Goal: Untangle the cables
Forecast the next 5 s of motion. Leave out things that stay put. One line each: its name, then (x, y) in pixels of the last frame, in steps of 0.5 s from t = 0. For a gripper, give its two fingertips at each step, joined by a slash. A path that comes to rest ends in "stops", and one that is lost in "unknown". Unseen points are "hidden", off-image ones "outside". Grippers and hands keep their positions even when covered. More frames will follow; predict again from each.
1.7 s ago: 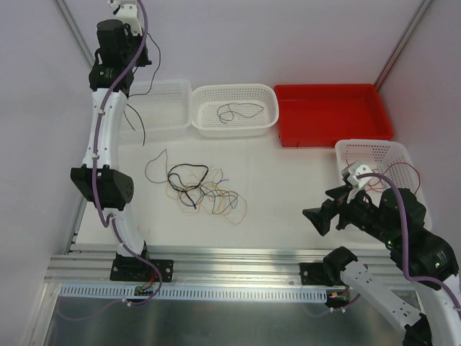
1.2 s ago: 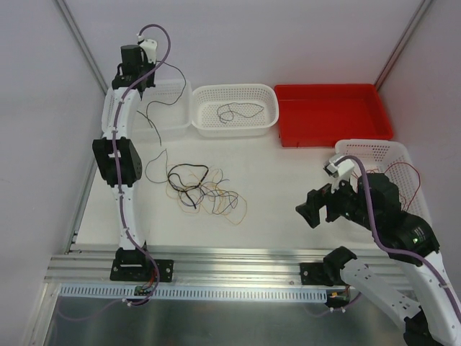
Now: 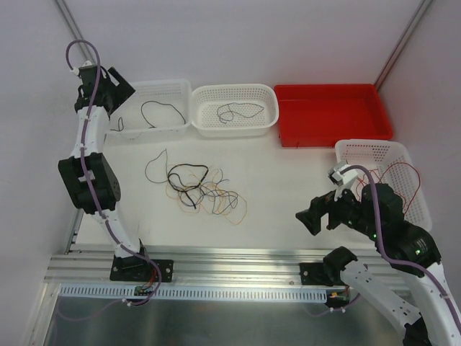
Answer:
thin purple cable: (218, 197) (218, 197) (218, 197) (218, 197) (218, 197) (218, 197) (218, 197) (223, 187) (232, 173) (256, 170) (253, 186)
thin orange cable: (215, 197) (215, 197) (215, 197) (215, 197) (215, 197) (215, 197) (215, 197) (222, 189) (234, 177) (256, 177) (247, 188)
thin orange cable: (202, 192) (202, 192) (202, 192) (202, 192) (202, 192) (202, 192) (202, 192) (206, 191) (213, 191) (219, 190) (222, 191)
robot's left gripper: (117, 105)/(133, 90) (109, 127)/(125, 110) (142, 162)/(161, 150) (171, 191)/(191, 183) (173, 185)/(191, 176) (176, 177)/(194, 167) (171, 189)/(189, 180) (172, 198)/(190, 189) (173, 195)/(191, 186) (173, 195)/(191, 186) (165, 208)/(186, 198)
robot's right gripper: (297, 213)/(319, 198) (299, 219)/(319, 203) (279, 217)/(298, 205) (247, 210)/(264, 201) (227, 205)/(242, 197) (209, 190)/(220, 183) (200, 185)/(203, 183) (210, 174)/(210, 174) (251, 139)/(251, 139) (294, 139)/(294, 139) (308, 139)/(308, 139)

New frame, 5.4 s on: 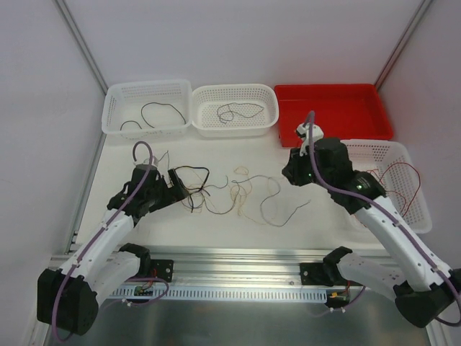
thin purple cable: (249, 200) (241, 196) (243, 193) (244, 186) (254, 142) (259, 139) (263, 137) (254, 110) (246, 81) (242, 96) (240, 111)
thin purple cable: (181, 179) (181, 179) (181, 179) (182, 179) (188, 177) (192, 177) (196, 178) stops
thick black cable: (189, 185) (189, 185) (189, 185) (190, 184) (195, 180) (197, 182) stops
thin orange cable: (236, 198) (243, 195) (249, 191) (250, 189) (249, 179) (255, 182) (262, 184) stops
robot's left gripper: (166, 202)/(187, 193) (170, 202)/(192, 195) (172, 202)/(194, 195) (173, 203)/(195, 196) (174, 203)/(195, 195) (175, 198)/(196, 189) (174, 170)/(196, 168) (167, 167)/(191, 170) (167, 177)/(191, 180) stops
robot's right gripper: (284, 170)/(288, 169) (270, 186)/(286, 180) (256, 171)/(271, 164) (261, 164)/(261, 164) (285, 97)/(285, 97) (315, 77)/(315, 77) (287, 108)/(287, 108) (271, 61)/(271, 61) (261, 22)/(261, 22) (253, 75)/(253, 75) (250, 99)/(260, 99)

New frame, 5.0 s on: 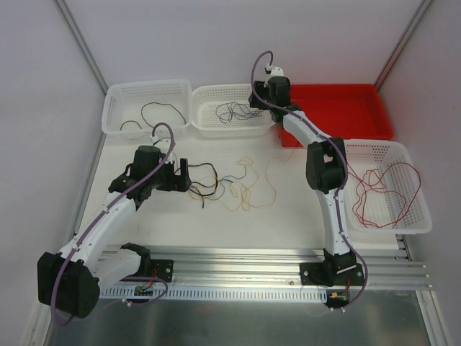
thin purple cable: (196, 178) (196, 178) (196, 178) (196, 178) (195, 178) (188, 156) (190, 142) (202, 147) (213, 151) (212, 152) (206, 151)
thin orange cable: (262, 185) (262, 185) (262, 185) (262, 185) (262, 185) (258, 184) (249, 185) (238, 188) (229, 190) (231, 192) (233, 196)
thin orange cable: (229, 187) (229, 187) (229, 187) (229, 187) (229, 187) (227, 185) (222, 186) (217, 190) (212, 193) (215, 195) (220, 199)
robot's left gripper: (167, 179)/(190, 182) (164, 181)/(188, 182) (159, 184)/(181, 178) (174, 176)/(185, 170) (184, 183)/(187, 181) (179, 164)/(179, 164) (178, 108)/(179, 108) (201, 115)/(201, 115) (206, 142)/(207, 142) (204, 148)/(205, 148) (194, 144)/(195, 144)
robot's right gripper: (250, 99)/(261, 100) (252, 99)/(272, 95) (238, 184)/(255, 176) (251, 199)/(269, 190) (257, 207)/(276, 198) (258, 205)/(277, 196) (260, 203)/(280, 194) (255, 203)/(273, 194) (223, 205)/(239, 195) (201, 198)/(217, 188) (203, 201)/(210, 197)

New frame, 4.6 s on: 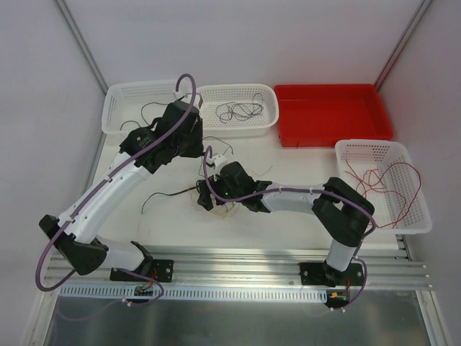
thin purple cable: (211, 153) (204, 150) (166, 146) (171, 132) (195, 105) (219, 78) (227, 102) (226, 114) stops
thick black cable: (196, 192) (198, 192) (215, 196) (228, 197) stops
thin orange cable: (232, 193) (233, 197) (263, 198) (277, 200) (275, 200) (272, 200) (272, 200) (272, 200) (272, 200) (272, 200) (272, 195)
thin orange cable: (216, 196) (222, 200) (248, 199) (257, 197) stops
robot's left gripper: (202, 147)/(203, 147) (187, 142)/(187, 142) (143, 118)/(143, 118) (150, 102)/(151, 102) (177, 62)/(178, 62) (199, 43)/(200, 43) (220, 86)/(221, 86) (221, 104)/(231, 107) (220, 114)/(241, 121) (192, 179)/(214, 184) (187, 171)/(210, 178)
robot's right gripper: (198, 201)/(214, 191) (206, 201)/(212, 198) (241, 202)/(250, 199) (253, 199)/(271, 192) (263, 194)/(283, 185) (273, 199)/(294, 189) (276, 199)/(299, 190) (279, 202)/(302, 194) (279, 205)/(301, 197) (278, 196)/(298, 191) (278, 185)/(280, 184)

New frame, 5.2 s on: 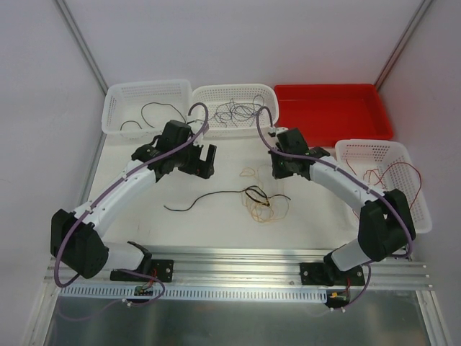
thick black cable: (230, 197) (231, 191) (232, 185) (239, 193) (239, 197) stops
thin orange cable: (272, 192) (272, 167) (272, 142) (267, 142) (272, 144) (273, 145) (281, 146) (301, 134) (311, 123) (317, 112) (319, 107)
thin orange cable: (256, 196) (256, 193) (256, 190) (255, 187) (256, 187) (256, 187) (255, 187) (249, 186) (246, 186) stops
robot's left gripper: (190, 163)/(213, 171) (186, 170)/(208, 177) (185, 170)/(207, 177) (207, 177)/(228, 183) (243, 184)/(261, 189) (255, 180)/(265, 180) (247, 186)/(247, 186) (198, 195)/(199, 194) (190, 181)/(204, 179) (174, 171)/(199, 172) (166, 176)/(192, 178)
robot's right gripper: (274, 174)/(274, 174) (271, 103)/(271, 103) (288, 87)/(288, 87) (280, 118)/(280, 118) (285, 122)/(285, 122) (287, 127)/(287, 127) (299, 129)/(299, 129) (329, 114)/(329, 114) (338, 99)/(338, 99) (348, 80)/(348, 80) (335, 94)/(344, 98)

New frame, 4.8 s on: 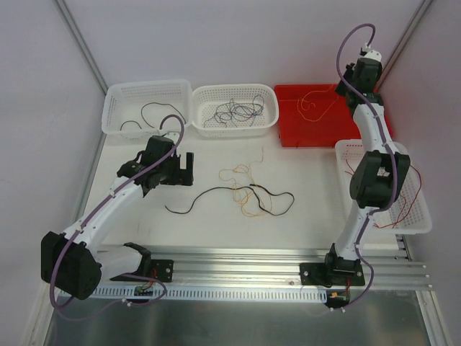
thick black cable: (236, 198) (236, 198) (236, 198) (236, 198) (236, 198) (233, 194) (232, 192) (232, 192) (219, 187) (200, 178) (184, 168)
thin orange cable: (317, 105) (325, 112) (329, 112) stops
thin orange cable: (244, 186) (244, 186) (244, 186) (244, 186) (245, 182) (259, 156) (273, 149) (281, 150) (285, 160) (291, 168) (302, 185)
robot's left gripper: (167, 176)/(192, 178) (167, 177)/(192, 180) (168, 178)/(193, 181) (168, 178)/(193, 181) (168, 178)/(193, 181) (172, 179)/(197, 183) (205, 179)/(226, 185) (214, 180)/(232, 186) (221, 180)/(222, 181) (165, 164)/(166, 164) (143, 153)/(143, 153)
robot's right gripper: (341, 85)/(342, 85) (333, 99)/(352, 106) (261, 151)/(280, 150) (225, 189)/(242, 186) (236, 180)/(236, 180) (265, 124)/(265, 124) (288, 125)/(288, 125) (305, 138)/(305, 138) (319, 141)/(319, 141) (346, 147)/(346, 147) (325, 154)/(325, 154)

